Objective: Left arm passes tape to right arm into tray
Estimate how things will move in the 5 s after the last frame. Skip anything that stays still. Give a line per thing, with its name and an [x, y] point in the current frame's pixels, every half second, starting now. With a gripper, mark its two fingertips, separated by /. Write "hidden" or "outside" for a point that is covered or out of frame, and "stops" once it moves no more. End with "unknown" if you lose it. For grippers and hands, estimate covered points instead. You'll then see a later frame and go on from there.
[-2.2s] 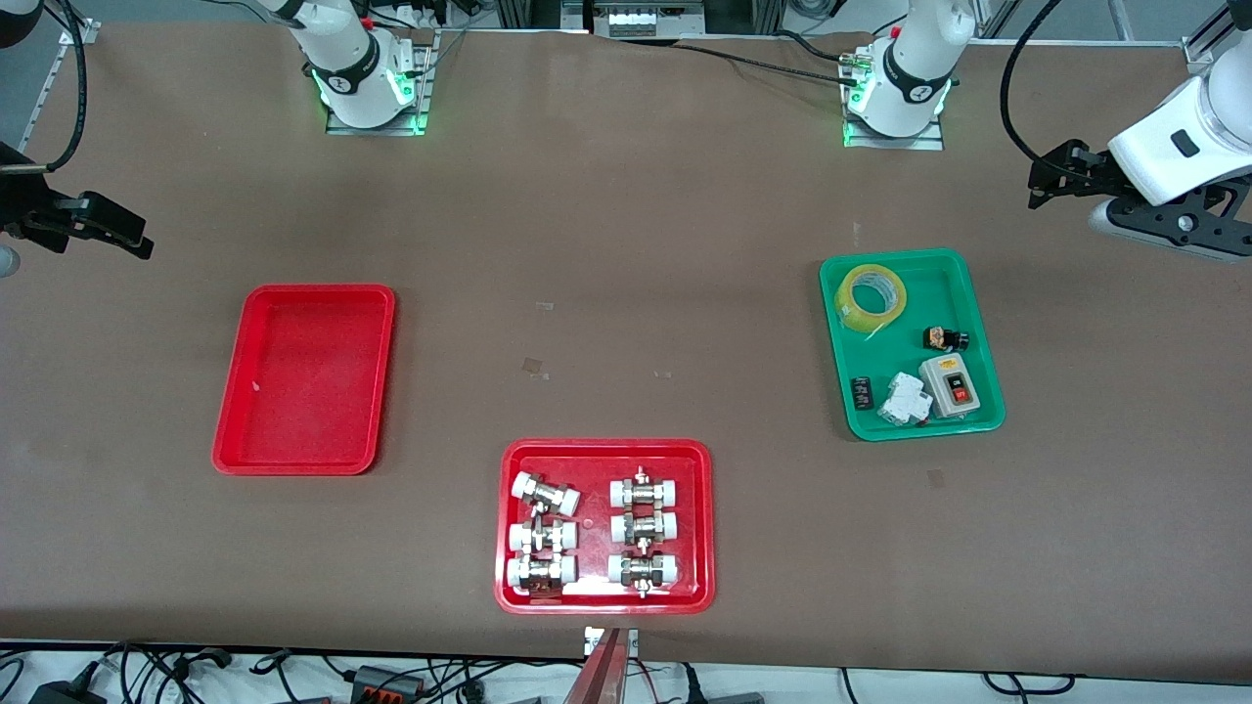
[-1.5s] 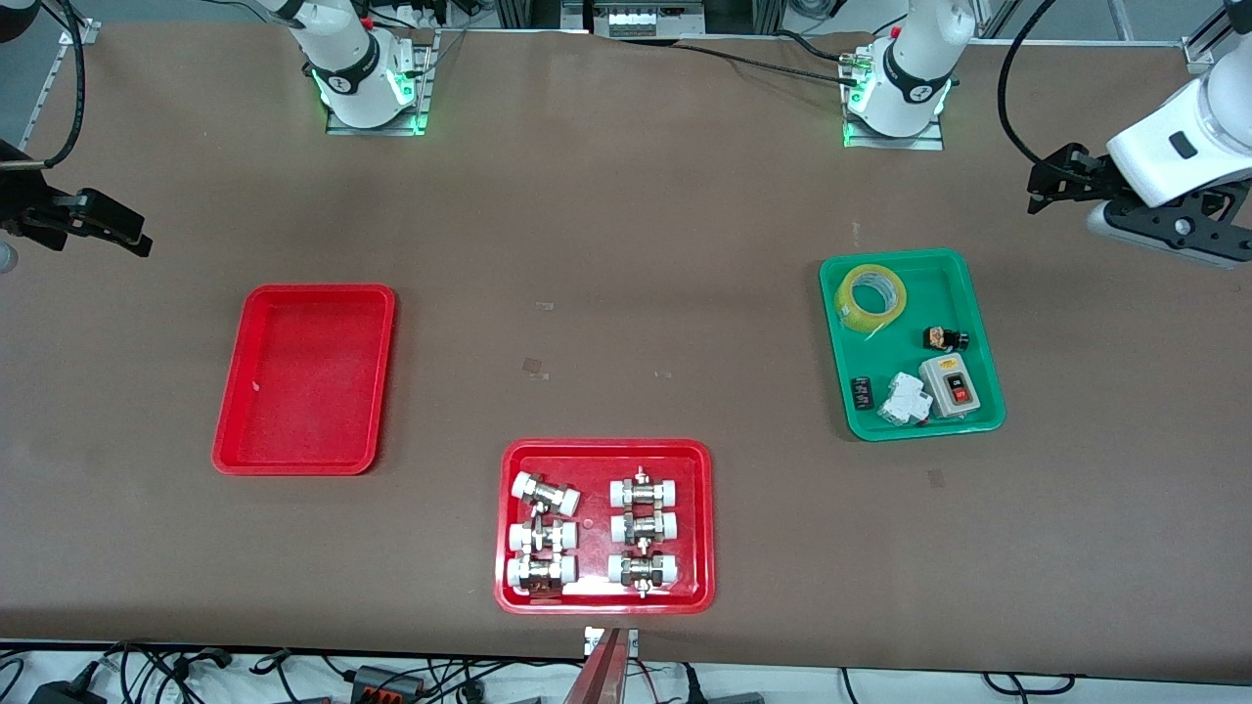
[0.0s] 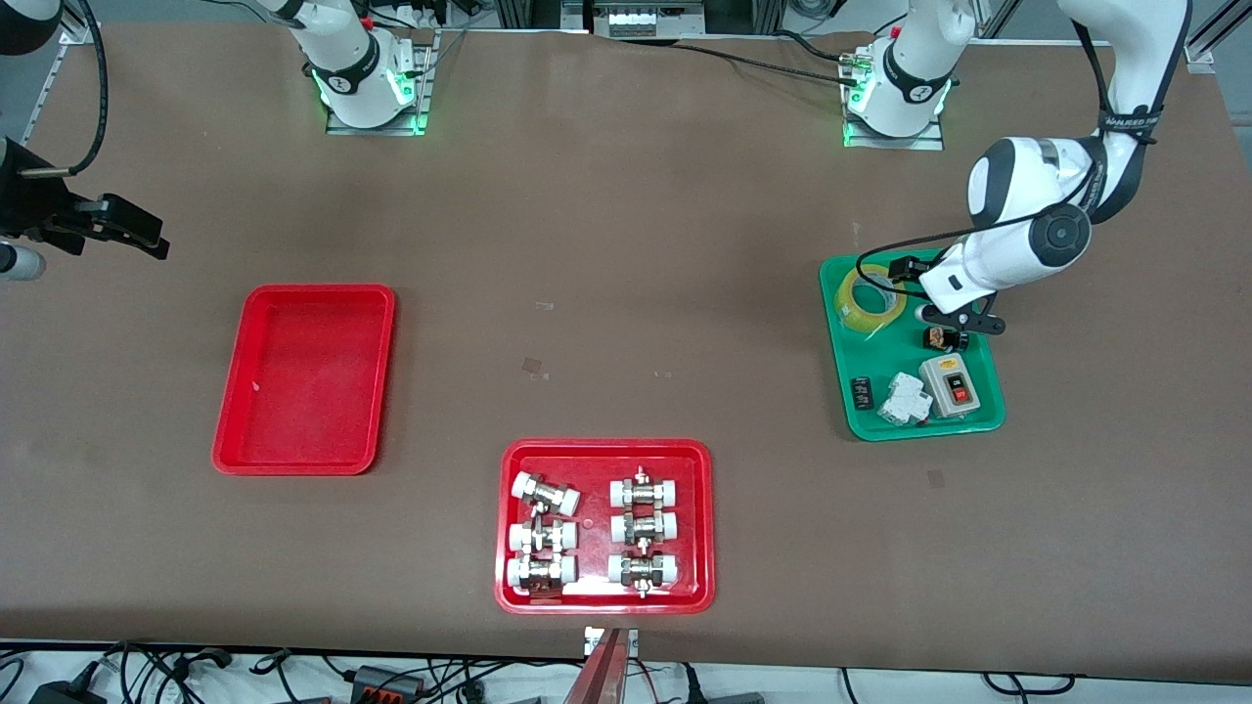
yellow tape roll: [871, 297] [871, 297] [869, 297] [869, 288] [765, 285] [639, 284] [540, 310] [508, 337] stops
robot's left gripper: [895, 279]/[944, 288] [870, 286]/[914, 291] [881, 289]/[900, 291] [890, 289]/[901, 290] [817, 284]/[828, 287] [658, 289]/[668, 293] [566, 308]/[577, 310] [525, 333]/[535, 334] stops
robot's right gripper: [84, 248]/[161, 253] [88, 251]/[165, 256] [90, 253]/[166, 257] [140, 266]/[215, 265] [225, 275]/[292, 266] [289, 289]/[347, 276] [364, 311]/[408, 297] [432, 335]/[476, 319] [448, 348]/[489, 325] [456, 352]/[495, 328] [469, 350]/[491, 335]

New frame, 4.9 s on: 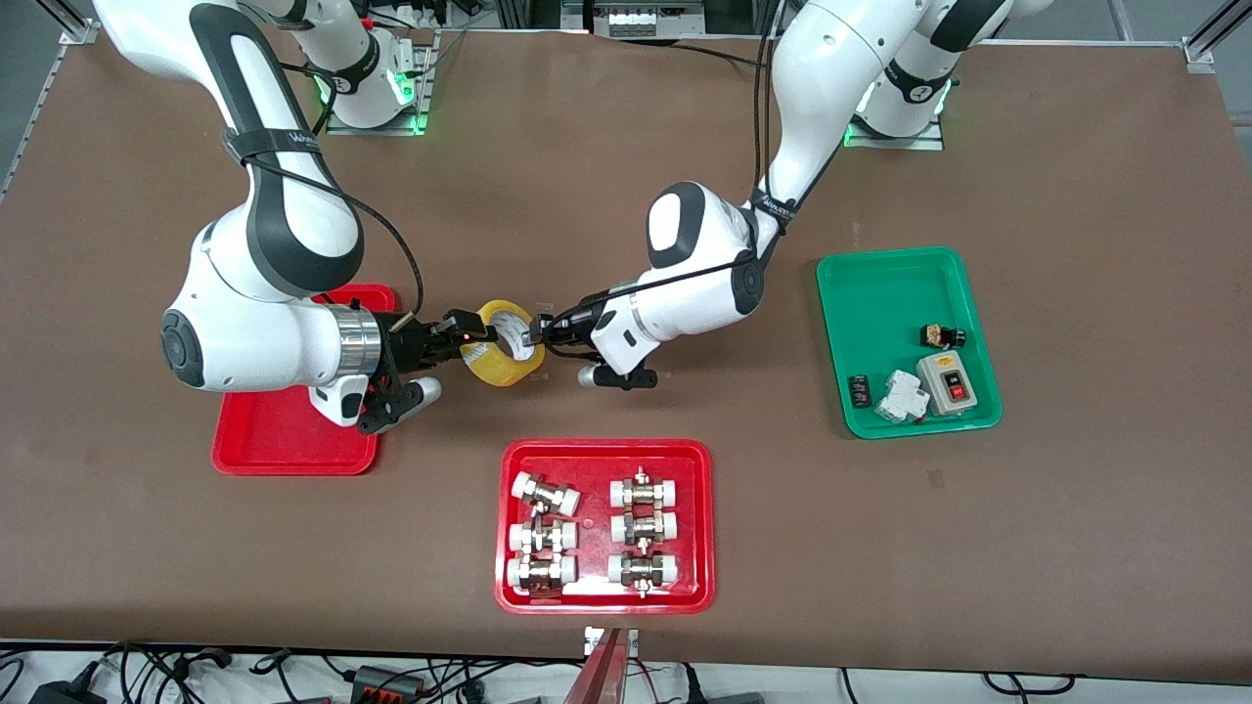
yellow tape roll: [503, 344] [506, 345] [510, 346] [481, 359] [334, 364] [323, 358] [313, 361] [302, 368] stops
robot's left gripper: [522, 340]/[533, 341] [523, 341]/[533, 342] [564, 373]/[602, 378] [818, 355]/[864, 389] [1008, 249]/[1086, 285] [1013, 211]/[1099, 228] [995, 151]/[1082, 164] [996, 148]/[1081, 159] [1012, 152]/[1097, 161] stops
robot's right gripper: [468, 350]/[492, 334] [469, 350]/[492, 335] [476, 352]/[499, 336] [447, 362]/[470, 349] [298, 362]/[315, 358] [284, 351]/[290, 348] [292, 364]/[301, 357] [266, 384]/[296, 365] [268, 378]/[297, 360] [273, 390]/[302, 368] [280, 390]/[310, 368]

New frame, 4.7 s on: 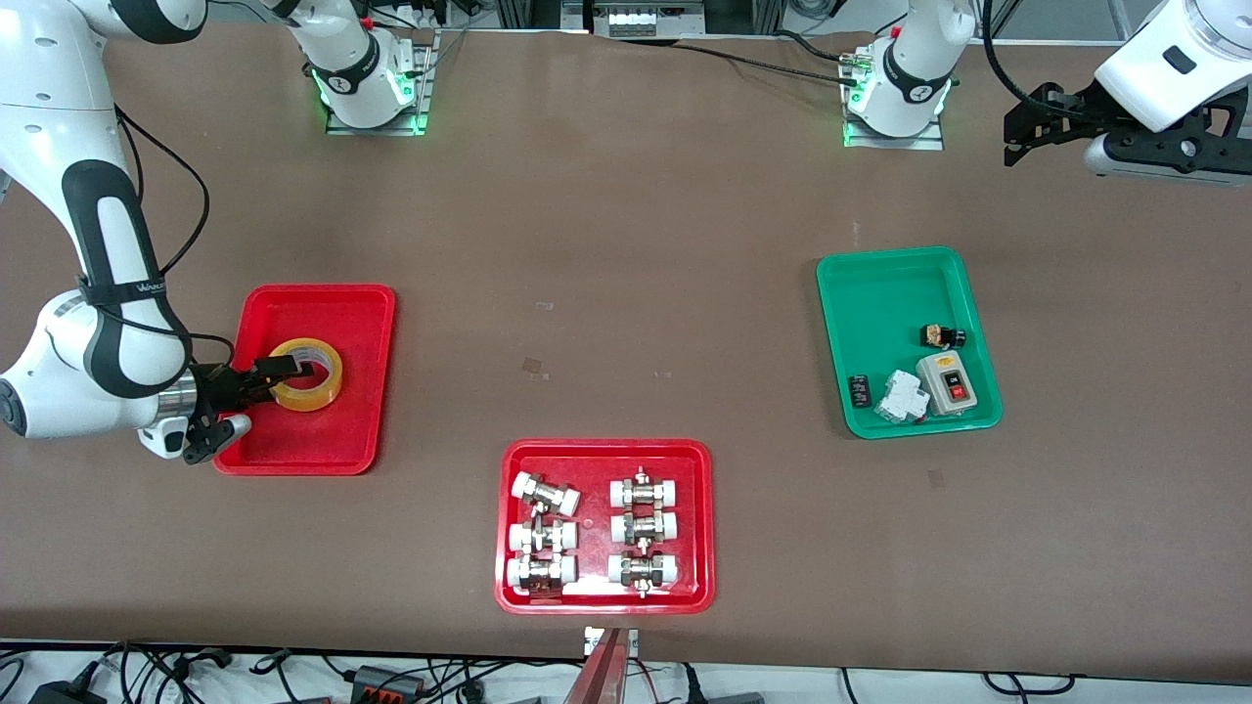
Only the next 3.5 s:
robot's right gripper: [279, 392]/[309, 369] [263, 399]/[297, 373] [231, 424]/[278, 392] [173, 351]/[236, 341] [81, 333]/[159, 333] [27, 311]/[113, 314] [71, 269]/[150, 272] [70, 259]/[151, 262]

